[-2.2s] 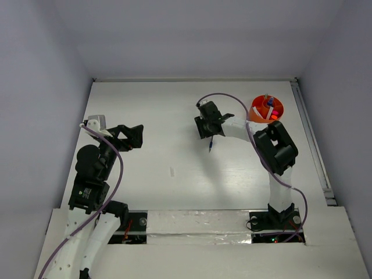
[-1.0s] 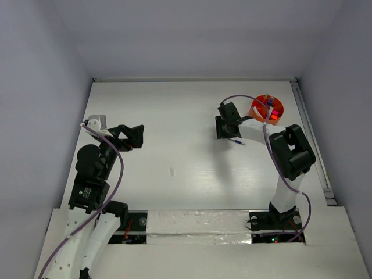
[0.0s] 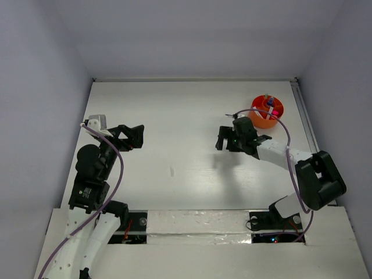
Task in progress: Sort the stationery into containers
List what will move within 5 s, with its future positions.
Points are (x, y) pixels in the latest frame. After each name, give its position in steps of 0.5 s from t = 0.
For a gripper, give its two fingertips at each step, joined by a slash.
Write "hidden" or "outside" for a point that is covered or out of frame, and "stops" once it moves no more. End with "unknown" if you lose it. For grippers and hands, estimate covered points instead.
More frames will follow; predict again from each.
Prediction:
blue ballpoint pen: hidden (231, 142) hidden (249, 144) (250, 144) (251, 145) (251, 145) (240, 146) (217, 146) (191, 147) (185, 151)
robot's left gripper: (121, 126)/(142, 125) (121, 126)/(142, 125) (121, 126)/(142, 125) (122, 126)/(143, 125) (124, 127)/(145, 126) (128, 128)/(149, 129) (128, 128)/(149, 129) (131, 128)/(151, 129) (151, 130)/(169, 132) (175, 139)/(180, 138) (178, 137)/(181, 137)
robot's right gripper: (217, 145)/(233, 146) (223, 141)/(240, 145) (227, 136)/(241, 139) (227, 139)/(244, 141) (239, 138)/(255, 140) (251, 141)/(267, 148) (250, 141)/(258, 144) (242, 142)/(243, 142) (217, 142)/(217, 142) (187, 146)/(187, 146) (182, 150)/(182, 150)

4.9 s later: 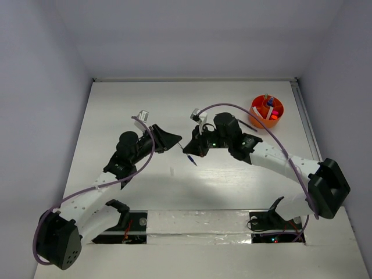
blue ballpoint pen: (185, 152) (182, 146) (178, 139) (172, 131) (173, 133) (174, 134) (173, 136) (174, 138) (174, 140) (181, 150) (189, 160)
robot's left gripper: (178, 137)/(181, 136) (179, 138)/(180, 137) (167, 127)/(168, 126) (157, 121)/(157, 121) (160, 122)/(160, 122) (161, 126)/(161, 126) (160, 126)/(160, 126) (160, 127)/(160, 126) (161, 134)/(162, 134) (168, 150)/(175, 154) (173, 160)/(179, 165)
robot's right gripper: (183, 151)/(183, 151) (182, 150)/(182, 149) (186, 141)/(196, 136) (182, 145)/(189, 144) (179, 141)/(183, 139) (179, 137)/(182, 134) (177, 138)/(178, 136) (177, 138)/(178, 138) (180, 140)/(180, 139) (193, 148)/(193, 147) (193, 161)/(193, 160)

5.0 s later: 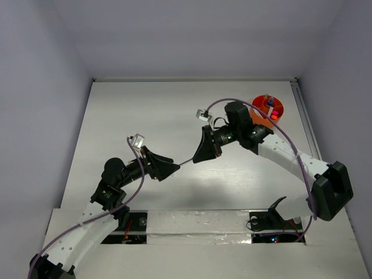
blue ballpoint pen: (189, 160) (189, 159) (189, 158) (184, 152) (178, 144) (173, 138) (174, 135) (174, 135) stops
robot's left gripper: (173, 160)/(179, 165) (180, 164)/(181, 166) (182, 168)/(182, 168) (183, 165)/(183, 166) (179, 155)/(179, 155) (175, 143)/(176, 144) (175, 142)/(176, 142) (176, 142)/(177, 142) stops
robot's right gripper: (193, 161)/(192, 160) (189, 162)/(188, 161) (187, 160)/(186, 160) (182, 153)/(182, 153) (184, 142)/(186, 136) (206, 114)/(206, 114) (226, 107)/(235, 109) (230, 112)/(240, 115) (227, 113)/(237, 116) (226, 111)/(233, 114) (224, 112)/(231, 114)

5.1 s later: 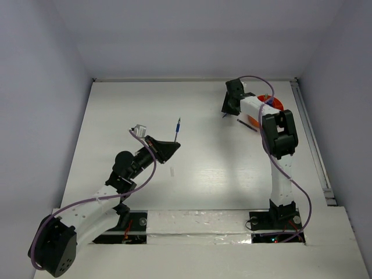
blue ballpoint pen: (177, 135) (177, 135) (177, 135) (178, 135) (185, 140) (189, 141) (188, 139) stops
blue pen cap: (226, 115) (224, 116) (223, 116) (221, 118) (208, 117) (196, 114) (192, 118) stops
robot's left gripper: (178, 142)/(179, 143) (178, 142)/(179, 143) (178, 142)/(179, 143) (179, 143)/(180, 143) (188, 148)/(188, 148) (190, 148)/(191, 148) (189, 145)/(190, 146) stops
robot's right gripper: (224, 112)/(230, 114) (222, 114)/(227, 115) (223, 116)/(225, 116) (220, 117)/(222, 117) (204, 108)/(205, 109) (195, 109)/(195, 109) (192, 113)/(192, 113) stops

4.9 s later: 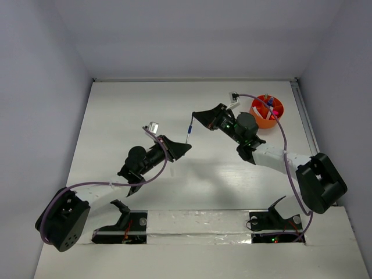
blue ballpoint pen: (188, 137) (190, 136) (190, 137) (191, 137) (190, 135) (191, 136) (191, 136) (192, 136) (192, 135) (194, 133) (196, 134)
blue pen cap: (193, 118) (194, 118) (194, 118) (194, 118) (194, 118) (194, 118) (195, 117) (196, 116) (196, 117) (197, 118) (200, 119)
robot's left gripper: (190, 144)/(190, 144) (192, 145)/(193, 145) (192, 144)/(193, 144) (193, 144)/(193, 145) (192, 143)/(192, 143) (192, 144)/(193, 144) (193, 144)/(194, 144) (194, 144)/(194, 144) (193, 142)/(194, 142) (194, 140)/(195, 141) (198, 138)/(198, 139)
robot's right gripper: (193, 113)/(194, 113) (194, 112)/(195, 112) (195, 112)/(195, 112) (194, 112)/(195, 112) (194, 112)/(195, 112) (195, 112)/(195, 112) (196, 111)/(196, 111) (197, 110)/(198, 110) (197, 110)/(198, 111) (197, 115)/(197, 115) (201, 114)/(201, 115)

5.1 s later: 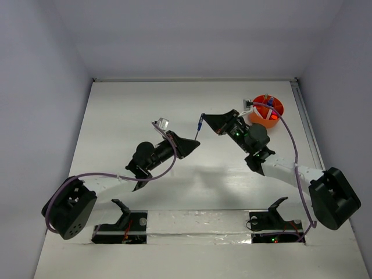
blue ballpoint pen: (197, 134) (199, 138) (198, 124) (192, 112) (188, 138) (188, 142) (190, 143) (191, 142) (194, 140) stops
blue pen cap: (201, 119) (203, 124) (202, 109) (194, 95) (191, 122) (192, 127) (194, 128) (195, 127) (197, 125) stops
robot's left gripper: (198, 140)/(199, 140) (200, 144)/(201, 145) (200, 121)/(201, 121) (193, 119)/(194, 119) (190, 146)/(191, 146) (190, 150)/(191, 150) (192, 151)/(193, 151) (193, 151)/(193, 151) (197, 146)/(198, 147) (198, 147)/(198, 147) (188, 139)/(196, 145)
robot's right gripper: (202, 116)/(202, 116) (204, 123)/(204, 123) (193, 157)/(193, 157) (198, 163)/(200, 162) (199, 134)/(207, 125) (193, 130)/(198, 123) (191, 126)/(194, 121) (191, 122)/(191, 122) (192, 120)/(193, 119) (195, 120)/(195, 119) (197, 119)/(197, 119)

